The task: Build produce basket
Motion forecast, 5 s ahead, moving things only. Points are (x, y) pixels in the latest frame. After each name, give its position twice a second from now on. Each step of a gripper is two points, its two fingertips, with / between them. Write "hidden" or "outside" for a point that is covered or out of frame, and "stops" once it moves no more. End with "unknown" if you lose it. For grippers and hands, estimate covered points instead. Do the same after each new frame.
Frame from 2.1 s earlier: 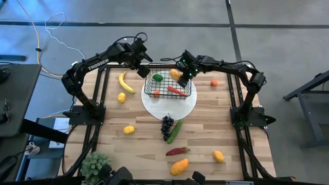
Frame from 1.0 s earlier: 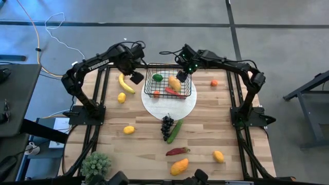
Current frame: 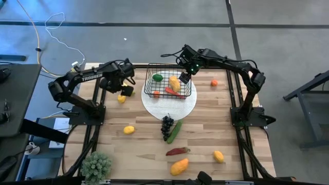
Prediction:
yellow lemon: (121, 98) (121, 98) (121, 98) (121, 97) hidden hidden hidden (153, 70) (156, 77) (158, 82) (159, 86)
robot's left gripper: (114, 94)/(121, 96) (118, 98)/(125, 99) (117, 97)/(124, 98) (117, 97)/(123, 98) (121, 95)/(125, 96) (130, 79)/(134, 80) (142, 67)/(146, 69) (151, 70)/(153, 73) (153, 76)/(156, 79) (153, 75)/(156, 80) (154, 73)/(158, 77)
robot's right gripper: (183, 78)/(187, 73) (183, 78)/(187, 73) (183, 79)/(187, 73) (183, 78)/(187, 72) (183, 76)/(187, 70) (182, 75)/(187, 70) (185, 70)/(191, 66) (190, 66)/(197, 63) (191, 67)/(198, 63) (192, 68)/(200, 65) (196, 68)/(204, 65)

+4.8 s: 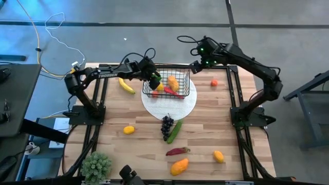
dark red pepper: (177, 151) (177, 151) (177, 151) (177, 151) (177, 151) (177, 151) (177, 151) (177, 151) (177, 150) (177, 147) (170, 127)
robot's left gripper: (152, 75)/(156, 80) (157, 68)/(160, 73) (156, 61)/(159, 67) (150, 70)/(153, 76) (146, 81)/(149, 87) (139, 93)/(142, 100) (134, 94)/(137, 101) (133, 94)/(135, 101) (132, 94)/(135, 101) (131, 93)/(133, 100) (130, 92)/(133, 99)
robot's right gripper: (195, 67)/(202, 64) (197, 74)/(205, 70) (198, 96)/(205, 92) (195, 112)/(201, 107) (189, 126)/(192, 118) (185, 140)/(185, 130) (183, 153)/(181, 144) (182, 156)/(180, 147) (182, 153)/(182, 151) (183, 148)/(183, 146) (179, 128)/(179, 127)

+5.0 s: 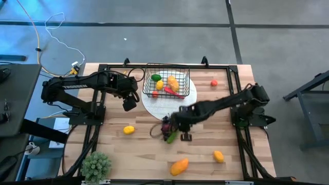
dark red pepper: (170, 127) (171, 96) (173, 84) (174, 84) (174, 88) stops
robot's left gripper: (130, 92)/(133, 99) (130, 93)/(133, 100) (130, 92)/(133, 100) (130, 91)/(133, 98) (130, 92)/(133, 99) (127, 93)/(131, 102) (128, 103)/(131, 112) (127, 117)/(129, 126) (125, 122)/(127, 131) (125, 123)/(127, 132) (128, 124)/(130, 133)
robot's right gripper: (179, 128)/(179, 127) (178, 99)/(178, 98) (179, 83)/(179, 82) (177, 89)/(177, 88) (177, 91)/(178, 88) (179, 93)/(183, 88) (179, 89)/(183, 83) (181, 89)/(185, 83) (181, 91)/(184, 84) stops

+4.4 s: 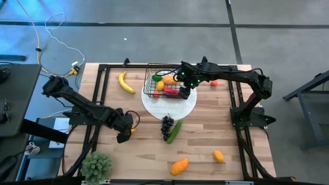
yellow lemon: (129, 130) hidden hidden hidden hidden (152, 78) (155, 76) (157, 78) (156, 81) (155, 83) (153, 86)
robot's left gripper: (125, 123)/(127, 133) (127, 123)/(129, 132) (128, 125)/(129, 132) (133, 122)/(135, 127) (146, 101)/(148, 105) (152, 77)/(155, 81) (156, 74)/(159, 77) (156, 80)/(159, 83) (155, 80)/(159, 84) (156, 76)/(161, 80) (155, 67)/(159, 73)
robot's right gripper: (180, 92)/(184, 85) (180, 91)/(184, 85) (180, 91)/(184, 85) (181, 89)/(185, 83) (184, 78)/(190, 73) (187, 72)/(193, 68) (192, 65)/(200, 62) (201, 59)/(208, 56) (205, 60)/(212, 57) (206, 62)/(213, 58) (210, 64)/(218, 61)

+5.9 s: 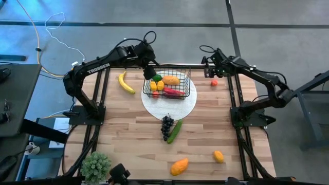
robot's right gripper: (210, 75)/(218, 74) (211, 78)/(218, 78) (211, 79)/(218, 80) (212, 81)/(217, 82) (213, 83)/(216, 84) (214, 84)/(215, 84) (211, 76)/(211, 76) (211, 74)/(213, 74) (210, 77)/(217, 78) (209, 83)/(217, 84) (209, 85)/(215, 85)

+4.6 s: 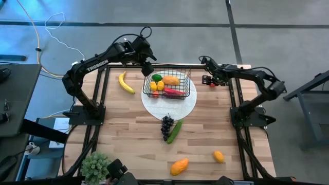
small red strawberry: (213, 83) hidden hidden hidden hidden (182, 62) (170, 70) (163, 79) hidden (161, 89) (161, 90)
robot's left gripper: (146, 59)/(150, 65) (146, 59)/(150, 65) (146, 59)/(149, 65) (143, 61)/(147, 67) (137, 65)/(141, 71) (132, 69)/(137, 75) (130, 70)/(135, 75) (130, 70)/(135, 75) (130, 69)/(135, 75) (130, 69)/(135, 75) (132, 73)/(137, 78)
robot's right gripper: (209, 83)/(217, 84) (209, 85)/(214, 85) (208, 84)/(210, 84) (203, 74)/(205, 75) (191, 64)/(192, 64) (180, 62)/(182, 62) (166, 73)/(168, 72) (162, 82)/(163, 81) (160, 87)/(162, 86) (157, 88)/(161, 85) (157, 85)/(162, 82)

